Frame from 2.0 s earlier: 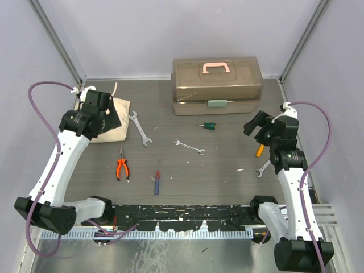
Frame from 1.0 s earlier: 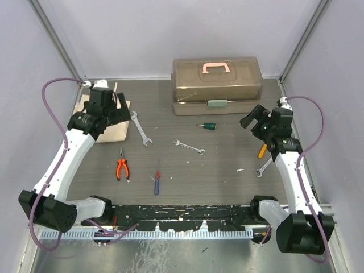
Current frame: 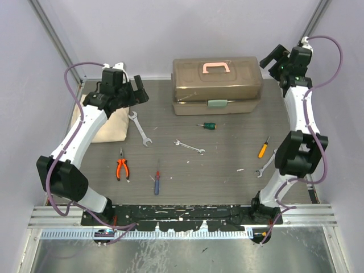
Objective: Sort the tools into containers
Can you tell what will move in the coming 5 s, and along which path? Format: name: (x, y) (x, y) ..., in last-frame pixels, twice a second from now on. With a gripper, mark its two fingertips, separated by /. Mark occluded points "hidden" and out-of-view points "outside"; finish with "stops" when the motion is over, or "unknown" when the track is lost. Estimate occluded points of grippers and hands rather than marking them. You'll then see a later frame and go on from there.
brown toolbox with pink handle: (217, 86) (217, 86) (217, 86) (198, 88) (180, 90) (182, 90) (186, 89) (195, 89) stops
robot's left gripper: (129, 102)/(148, 97) (131, 104)/(149, 99) (132, 105)/(150, 101) (130, 105)/(148, 101) (116, 102)/(136, 96) (124, 98)/(142, 92) (143, 97)/(157, 93) (149, 98)/(166, 94) (145, 93)/(163, 88) stops
robot's right gripper: (260, 62)/(275, 74) (251, 61)/(264, 70) (242, 63)/(255, 69) (217, 66)/(229, 67) (213, 63)/(228, 66) (231, 76)/(245, 84) (223, 113)/(233, 122) (209, 114)/(217, 123) (197, 108)/(201, 118) (198, 102)/(200, 111) (198, 102)/(200, 111)

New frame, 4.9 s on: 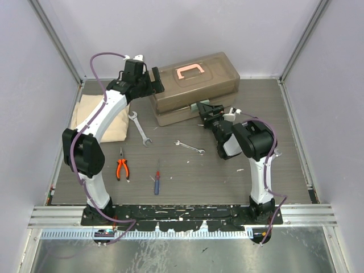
robot's right gripper: (198, 102)/(200, 111) (198, 101)/(200, 110) (198, 101)/(199, 108) (198, 101)/(200, 108) (198, 102)/(201, 110) (200, 98)/(202, 104) (199, 99)/(202, 107) (198, 101)/(200, 109) (197, 99)/(198, 106) stops

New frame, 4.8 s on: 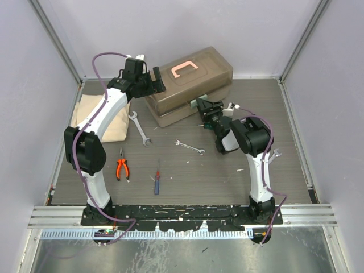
brown toolbox with pink handle: (189, 86) (190, 87) (190, 88) (191, 88) (191, 88) (191, 89) (190, 89) (190, 89) (190, 89) (190, 91) (190, 95)
robot's left gripper: (148, 94)/(165, 89) (148, 94)/(165, 90) (149, 94)/(165, 90) (148, 94)/(165, 90) (149, 94)/(165, 90) (149, 94)/(165, 90) (145, 93)/(163, 89) (134, 73)/(153, 73) (144, 75)/(160, 74) (149, 83)/(163, 82) (150, 94)/(164, 93)
robot's right gripper: (197, 99)/(198, 105) (197, 99)/(199, 107) (198, 100)/(199, 106) (198, 101)/(200, 107) (198, 102)/(201, 109) (200, 98)/(201, 101) (202, 96)/(206, 102) (203, 100)/(211, 107) (202, 106)/(211, 111) (199, 109)/(208, 115) (197, 107)/(206, 113)

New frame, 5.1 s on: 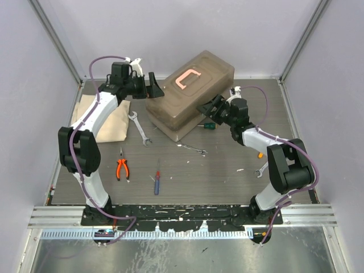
robot's right gripper: (198, 108)/(206, 114) (212, 109)/(218, 118) (211, 107)/(213, 116) (211, 104)/(211, 113) (209, 104)/(208, 112) (208, 104)/(207, 111) (208, 105)/(210, 112) (209, 106)/(211, 113) (212, 107)/(212, 113) (212, 105)/(213, 113) (215, 103)/(217, 111)

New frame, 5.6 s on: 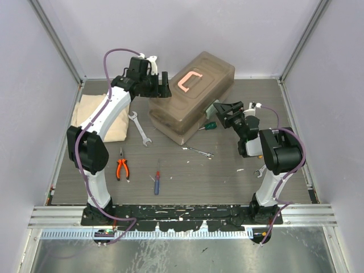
robot's left gripper: (156, 95)/(171, 95) (156, 95)/(171, 95) (156, 95)/(171, 95) (156, 95)/(171, 95) (156, 95)/(171, 95) (156, 95)/(171, 95) (156, 95)/(172, 95) (156, 95)/(172, 95) (156, 95)/(172, 95) (153, 96)/(171, 96) (141, 94)/(160, 92)
robot's right gripper: (215, 103)/(217, 112) (219, 111)/(222, 119) (217, 112)/(221, 119) (214, 116)/(218, 123) (210, 113)/(213, 120) (209, 112)/(212, 119) (208, 103)/(210, 109) (212, 102)/(218, 110) (212, 102)/(219, 109) (215, 94)/(223, 103) (210, 90)/(217, 100)

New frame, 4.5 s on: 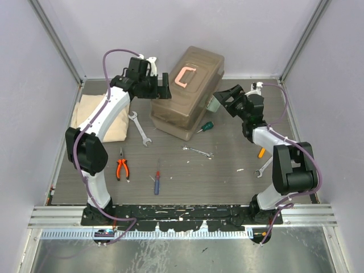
robot's left gripper: (153, 96)/(171, 96) (140, 94)/(159, 92) (140, 100)/(158, 98) (142, 101)/(160, 99) (146, 99)/(163, 97) stops
robot's right gripper: (214, 94)/(223, 103) (210, 89)/(217, 100) (210, 85)/(213, 96) (210, 87)/(211, 98) (211, 87)/(211, 98) (211, 87)/(208, 97) (208, 82)/(206, 93) (206, 89)/(206, 100) (204, 98)/(203, 109) (203, 98)/(202, 109) (202, 100)/(201, 111)

